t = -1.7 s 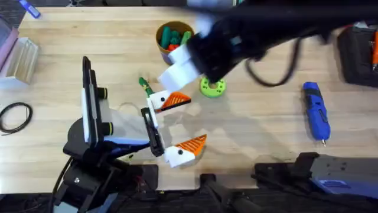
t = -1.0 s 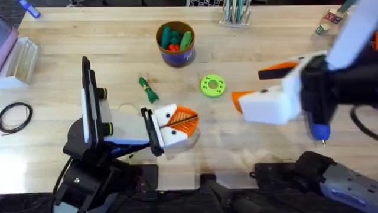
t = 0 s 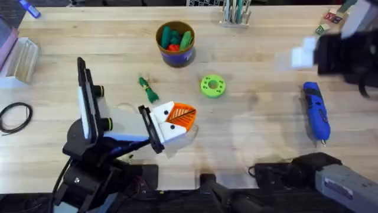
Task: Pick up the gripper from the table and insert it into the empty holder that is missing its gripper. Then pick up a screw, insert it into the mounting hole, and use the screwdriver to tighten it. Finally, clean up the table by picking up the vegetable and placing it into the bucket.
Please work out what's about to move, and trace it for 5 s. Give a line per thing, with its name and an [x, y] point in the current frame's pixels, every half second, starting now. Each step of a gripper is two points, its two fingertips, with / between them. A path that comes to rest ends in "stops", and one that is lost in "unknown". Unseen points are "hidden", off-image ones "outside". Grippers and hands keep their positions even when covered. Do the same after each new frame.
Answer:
blue electric screwdriver: [317, 112] [317, 112] [317, 112] [315, 113] [315, 110] [312, 91] [281, 65] [265, 59] [270, 68] [274, 79] [279, 90]
right gripper: [278, 64]/[301, 52] [287, 82]/[316, 78] [294, 98]/[327, 98] [295, 100]/[325, 98] [306, 94]/[326, 95] [305, 71]/[322, 73] [275, 44]/[292, 45] [259, 41]/[276, 41] [262, 52]/[281, 52] [260, 65]/[286, 61] [258, 79]/[291, 71]

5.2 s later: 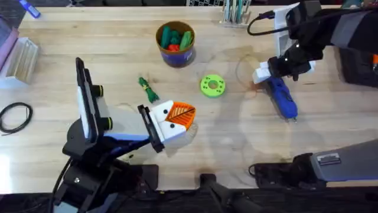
blue electric screwdriver: [281, 94] [282, 94] [282, 94] [278, 94] [283, 80] [277, 63] [241, 51] [191, 40] [157, 47] [153, 49] [153, 54]
right gripper: [257, 85]/[294, 75] [256, 93]/[286, 77] [261, 91]/[285, 78] [263, 85]/[278, 79] [271, 68]/[287, 64] [266, 49]/[284, 45] [231, 32]/[250, 27] [177, 21]/[198, 10] [137, 42]/[159, 21] [132, 51]/[155, 25] [134, 55]/[156, 29]

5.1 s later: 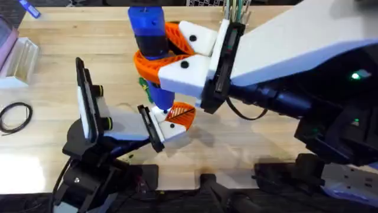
blue electric screwdriver: [154, 54] [153, 54] [150, 54] [151, 55] [152, 55] [153, 56] [153, 58] [159, 56] [159, 54] [153, 51] [169, 37]
right gripper: [135, 56]/[157, 30] [133, 55]/[155, 30] [131, 55]/[153, 32] [132, 55]/[154, 31] [133, 54]/[155, 30] [134, 54]/[156, 30] [134, 56]/[155, 33] [141, 55]/[163, 30] [141, 53]/[164, 27] [136, 53]/[157, 29] [153, 36]/[172, 15]

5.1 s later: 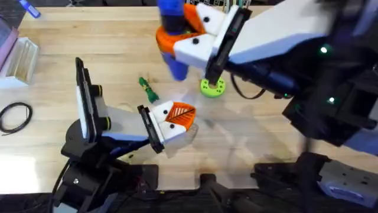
blue electric screwdriver: [174, 33] [241, 46] [255, 61] hidden hidden [255, 57] stops
green toy vegetable bundle: [149, 90] [149, 90] [149, 90] [149, 90] [149, 90] [149, 90] [149, 90] [149, 90] [149, 90] [149, 90] [152, 69]
left gripper: [195, 108]/[196, 110] [195, 108]/[196, 110] [195, 108]/[196, 110] [195, 108]/[196, 110] [194, 107]/[196, 111] [189, 100]/[200, 117] [165, 87]/[191, 109] [144, 72]/[175, 78] [139, 80]/[169, 73] [132, 93]/[162, 80] [140, 70]/[159, 61]
right gripper: [157, 31]/[177, 11] [230, 52]/[235, 38] [242, 69]/[245, 52] [240, 74]/[246, 45] [240, 76]/[253, 38] [242, 67]/[269, 36] [245, 56]/[281, 34] [244, 54]/[280, 32] stops

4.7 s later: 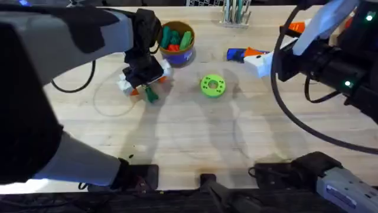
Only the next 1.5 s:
green toy vegetable bundle: [149, 90] [153, 54] [160, 37] [166, 33]
left gripper: [133, 95]/[162, 81] [144, 53]/[157, 47] [154, 32]/[161, 29] [161, 26]/[169, 23]

